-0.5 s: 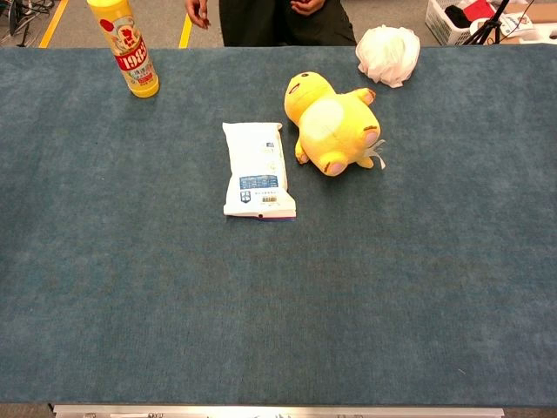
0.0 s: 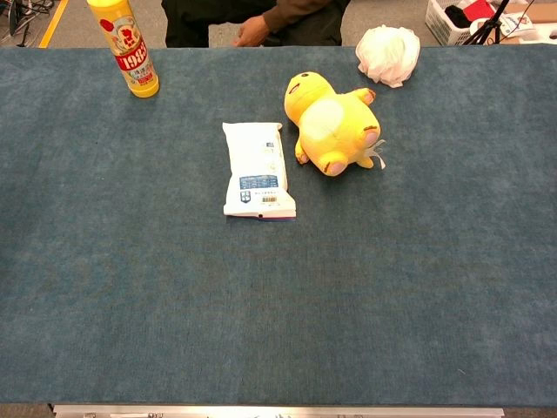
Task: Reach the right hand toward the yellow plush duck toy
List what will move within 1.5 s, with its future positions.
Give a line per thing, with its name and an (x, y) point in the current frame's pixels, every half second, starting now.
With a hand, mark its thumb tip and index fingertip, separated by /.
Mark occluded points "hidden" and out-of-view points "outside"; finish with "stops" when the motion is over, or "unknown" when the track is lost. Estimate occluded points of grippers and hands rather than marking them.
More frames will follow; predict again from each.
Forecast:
five-fingered robot hand: outside (458, 151)/(432, 67) (390, 170)/(331, 117) (358, 181)/(280, 138)
human hand on the right: (238, 34)/(233, 45) outside outside (251, 46)/(256, 52)

